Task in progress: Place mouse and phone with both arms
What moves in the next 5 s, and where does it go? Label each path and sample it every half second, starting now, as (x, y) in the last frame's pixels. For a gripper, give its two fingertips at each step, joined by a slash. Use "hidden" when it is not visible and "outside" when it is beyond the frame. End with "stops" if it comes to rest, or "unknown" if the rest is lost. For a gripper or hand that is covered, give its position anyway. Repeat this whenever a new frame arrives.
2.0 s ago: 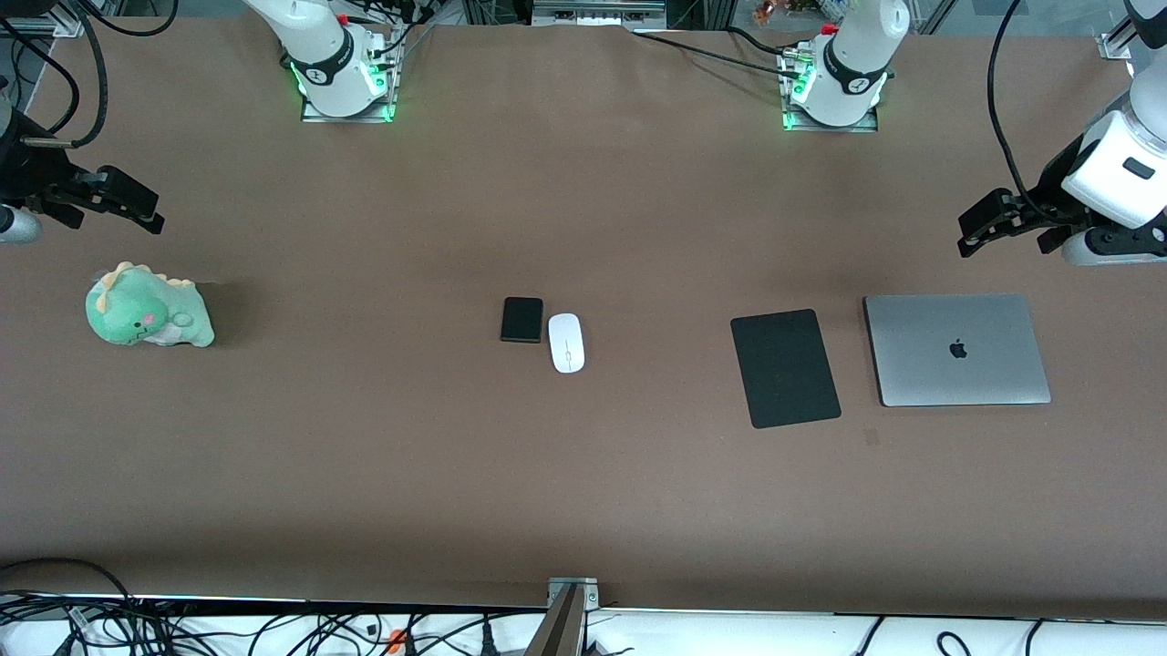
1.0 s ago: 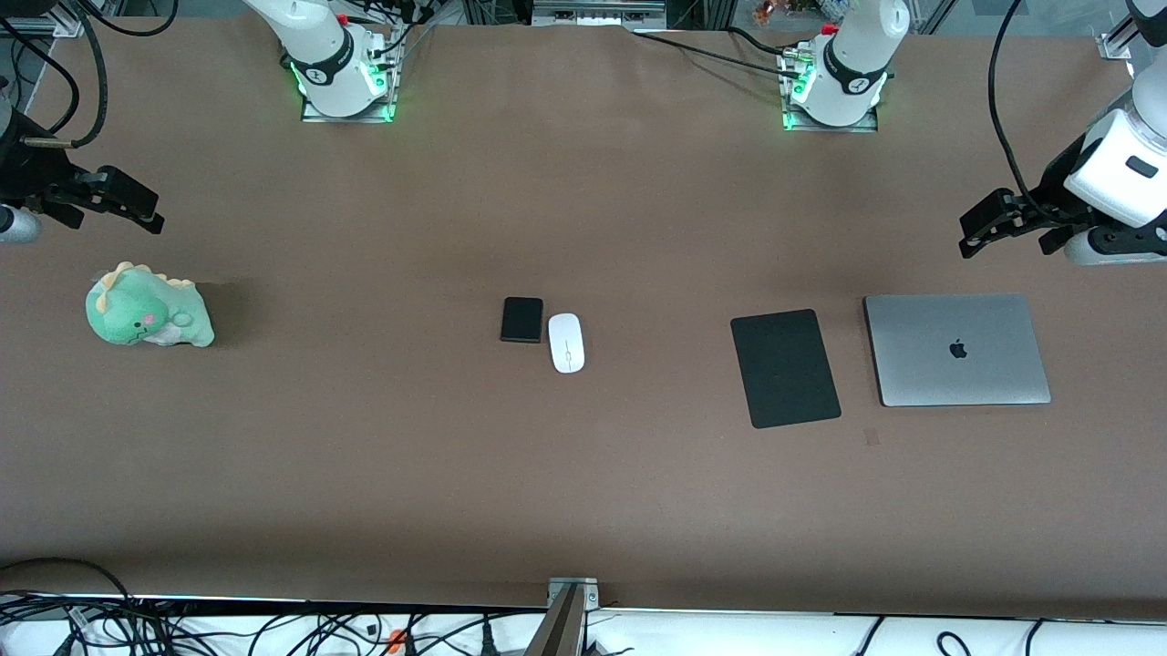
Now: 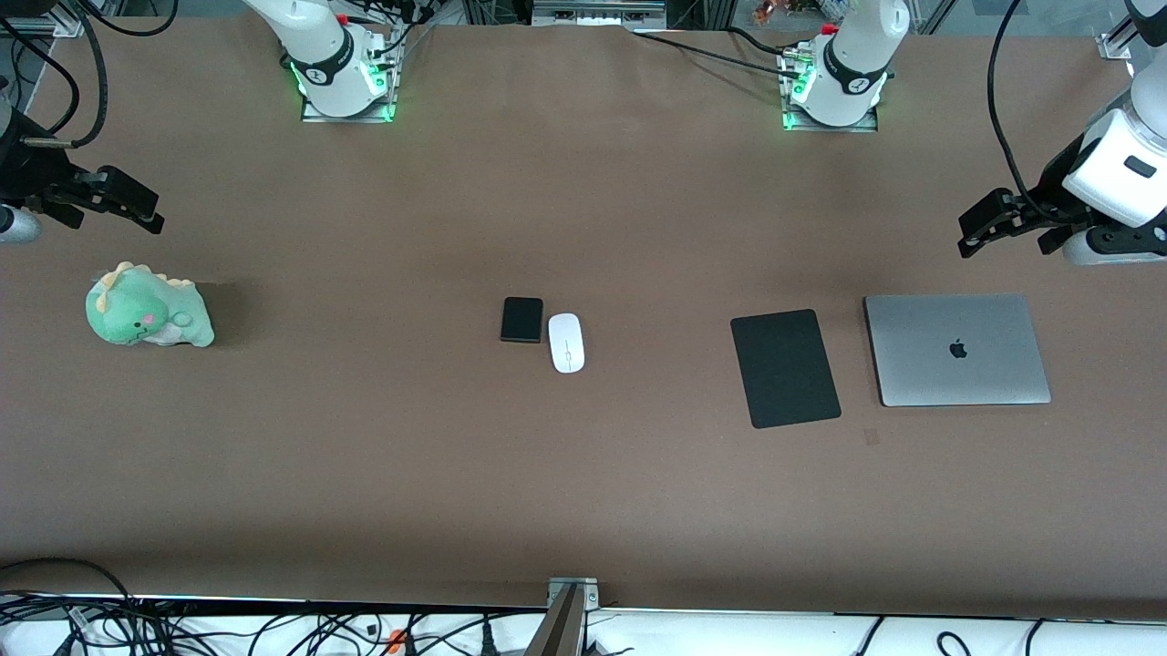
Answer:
robot's left gripper: (964, 250)/(1038, 246) (964, 250)/(1037, 246) (963, 250)/(1037, 246) (964, 250)/(1037, 246) (964, 249)/(1037, 246) (964, 249)/(1037, 246) (964, 249)/(1037, 246) (943, 246)/(1018, 246) (906, 250)/(979, 254) (901, 251)/(973, 256) (877, 257)/(946, 262)

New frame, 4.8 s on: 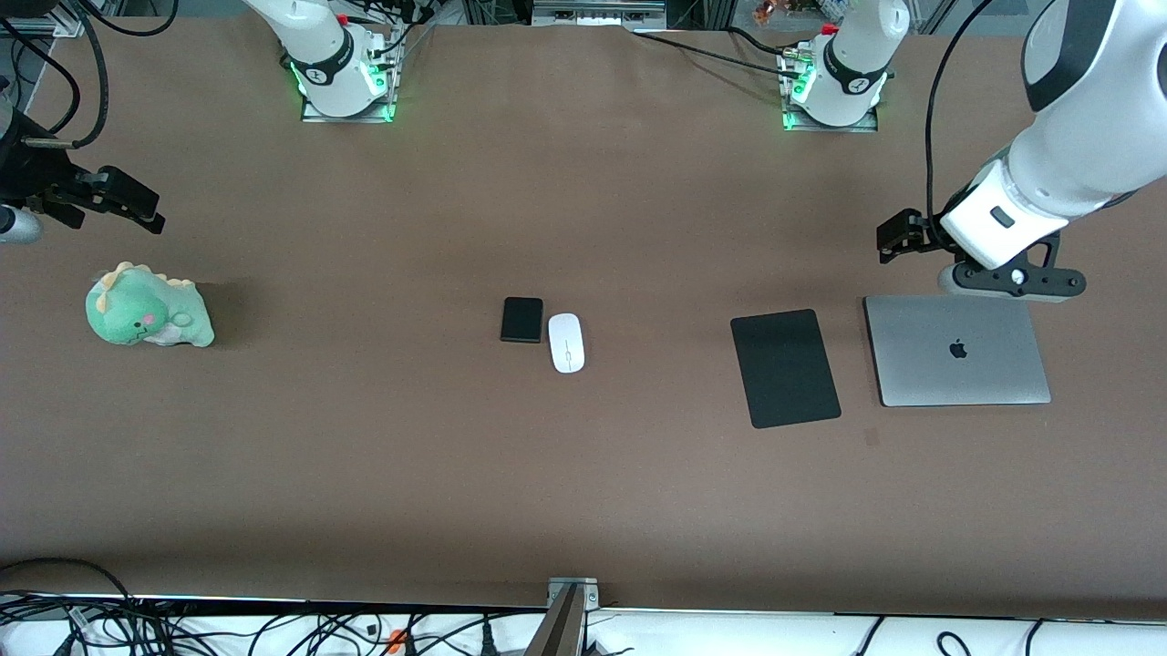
robot's left gripper: (885, 255)/(954, 261) (829, 251)/(896, 254) (702, 293)/(759, 289) (592, 299)/(643, 290) (558, 330)/(605, 319) (544, 338)/(589, 326) (543, 344)/(587, 332) (551, 343)/(580, 336) (574, 372)/(605, 365) (661, 396)/(693, 392) (733, 350)/(765, 347)
robot's right gripper: (84, 222)/(157, 227) (84, 222)/(157, 227) (85, 222)/(158, 227) (104, 231)/(175, 235) (158, 243)/(223, 247) (209, 262)/(270, 270) (216, 267)/(276, 276) (215, 271)/(275, 281) (215, 272)/(275, 281) (245, 283)/(302, 291) (355, 307)/(407, 320)

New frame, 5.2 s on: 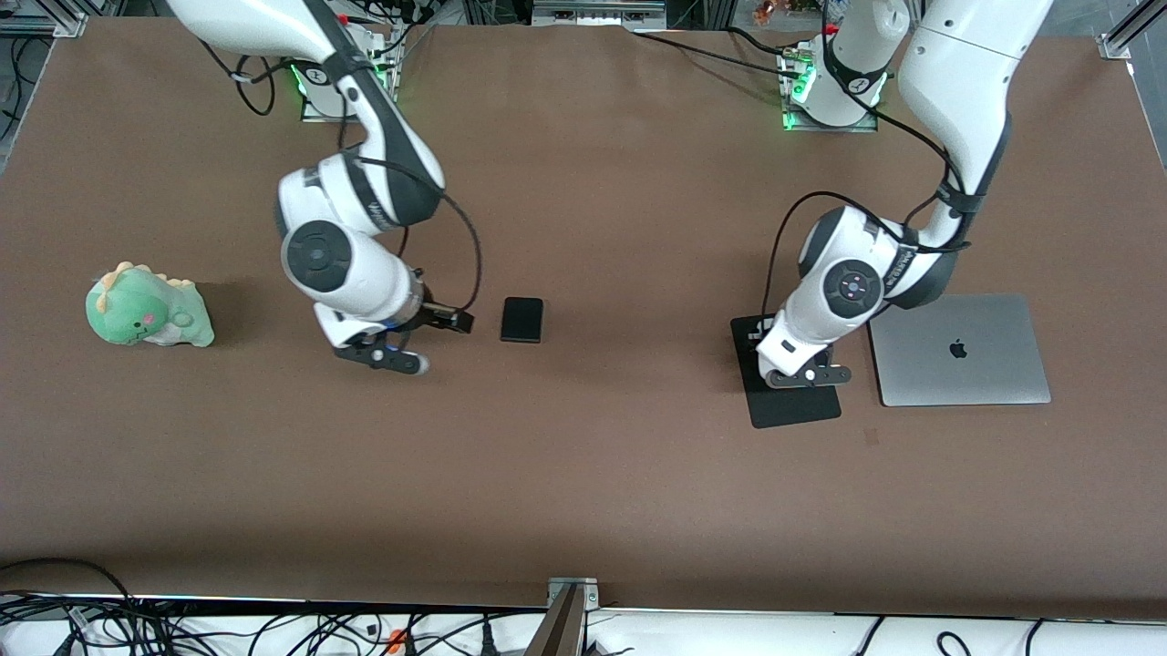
small black phone: (522, 319) (522, 319) (522, 319) (522, 319) (522, 319) (522, 319) (501, 327) (460, 343) (385, 359) (296, 347) (281, 335)
robot's left gripper: (758, 348)/(789, 346) (771, 353)/(818, 352) (783, 357)/(834, 355) (864, 302)/(926, 298) (938, 246)/(1010, 246) (971, 231)/(1047, 232) stops
robot's right gripper: (410, 315)/(460, 326) (469, 320)/(518, 327) (492, 313)/(539, 315) (495, 313)/(540, 314) (496, 316)/(541, 316) (497, 319)/(542, 319) (502, 321)/(539, 321) (475, 328)/(514, 330) (366, 352)/(408, 350) (268, 344)/(309, 344) (258, 334)/(297, 333)

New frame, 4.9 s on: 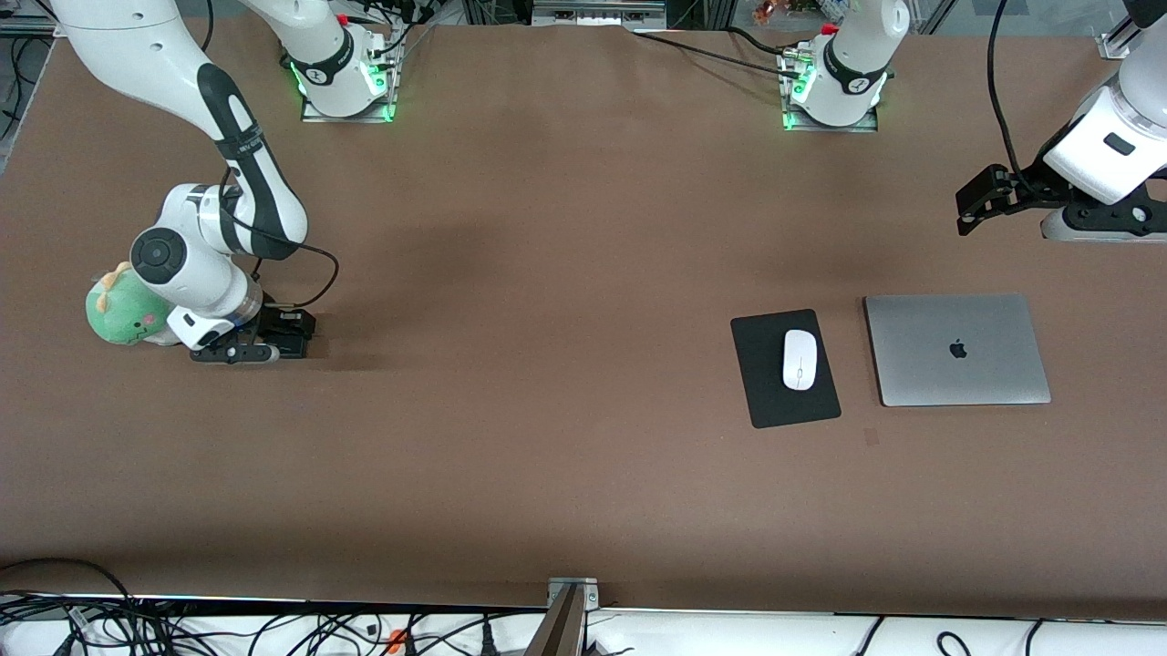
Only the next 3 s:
robot's right gripper: (267, 334)/(306, 334) (248, 334)/(287, 334) (242, 335)/(289, 334) (209, 331)/(260, 329) (151, 283)/(210, 281) (103, 226)/(168, 223) (64, 182)/(135, 180)

